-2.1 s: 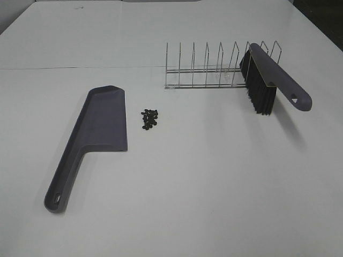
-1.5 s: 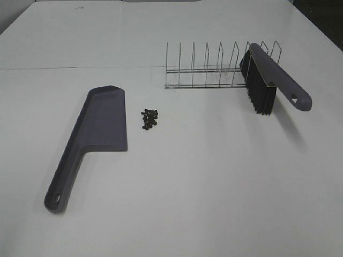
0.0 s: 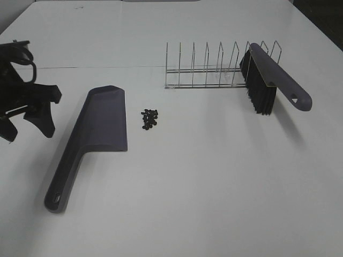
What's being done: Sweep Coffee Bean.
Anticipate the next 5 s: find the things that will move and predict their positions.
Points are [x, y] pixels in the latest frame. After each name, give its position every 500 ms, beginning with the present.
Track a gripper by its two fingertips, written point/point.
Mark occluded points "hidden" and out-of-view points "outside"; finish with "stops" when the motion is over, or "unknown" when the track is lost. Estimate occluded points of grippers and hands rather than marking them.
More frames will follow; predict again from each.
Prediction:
dark gray dustpan: [92, 138] [92, 138] [92, 138] [92, 137] [90, 134] [84, 111] stops
left gripper: [12, 141]/[50, 137] [38, 165]/[76, 164] [52, 168]/[84, 167] [59, 169]/[78, 169] [58, 164]/[76, 165] [51, 144]/[71, 146] [50, 143]/[70, 145] stops

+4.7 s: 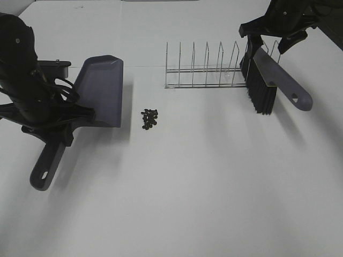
dark gray dustpan: [84, 111] [84, 112] [84, 112] [84, 113] [84, 113] [88, 127] [92, 142] [96, 143] stops
gray brush with black bristles: [271, 79] [271, 79] [271, 79] [283, 57] [296, 35] [284, 56] [269, 83] [244, 105] [186, 122] [144, 122] [154, 78]
pile of coffee beans: [150, 118] [150, 118] [150, 118] [150, 118] [150, 118] [150, 118] [150, 118] [150, 118] hidden hidden [100, 131]
left gripper: [48, 145]/[69, 146] [48, 145]/[69, 147] [48, 146]/[69, 147] [48, 146]/[68, 147] [48, 146]/[68, 148] [52, 158]/[72, 160] [58, 172]/[77, 175] [61, 174]/[80, 177] stops
right gripper: [252, 57]/[281, 54] [253, 66]/[275, 63] [254, 76]/[270, 73] [266, 52]/[282, 49] [278, 29]/[295, 26] [263, 50]/[280, 47] [245, 78]/[262, 74] [222, 102]/[239, 98] [166, 117]/[182, 113] [124, 116]/[140, 111] [130, 69]/[148, 65]

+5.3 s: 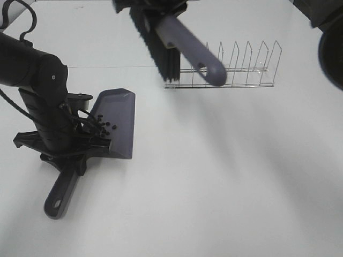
gray brush with black bristles: [175, 42] [282, 42] [296, 55] [288, 71] [280, 87] [278, 78] [277, 74] [276, 83] [273, 93] [277, 93] [277, 87]
right gripper: [148, 32]/[167, 27] [260, 35]/[278, 33] [277, 49]/[294, 47] [270, 66]/[286, 64] [263, 82]/[279, 80] [261, 73]/[277, 70] [259, 66]/[276, 64] [257, 68]/[280, 67] [255, 68]/[286, 68] [260, 77]/[283, 75] [261, 73]/[277, 70]

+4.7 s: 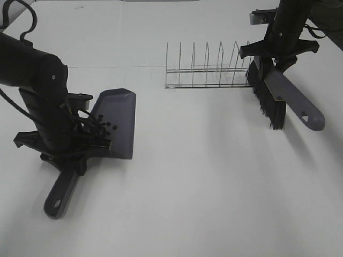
dark gray dustpan: [96, 142] [96, 142] [96, 142] [96, 142] [100, 142] [110, 141] [109, 143] [107, 144] stops
gray brush with black bristles: [279, 92] [275, 82] [273, 79] stops
pile of coffee beans: [100, 131] [100, 131] [100, 131] [100, 131] [102, 130] [112, 129] [110, 132] [108, 133] stops
left gripper: [62, 173]/[81, 176] [62, 173]/[81, 176] [62, 173]/[81, 176] [62, 173]/[81, 176] [65, 172]/[84, 175] [77, 172]/[96, 175] [75, 173]/[101, 176] [41, 146]/[75, 151] [4, 120]/[30, 127] outside outside
right gripper: [263, 80]/[279, 77] [260, 66]/[276, 64] [257, 65]/[273, 63] [255, 56]/[278, 54] [259, 42]/[288, 40] [263, 38]/[294, 37] [264, 40]/[295, 39] [267, 19]/[298, 18] [276, 2]/[308, 1] [320, 33]/[342, 33] outside

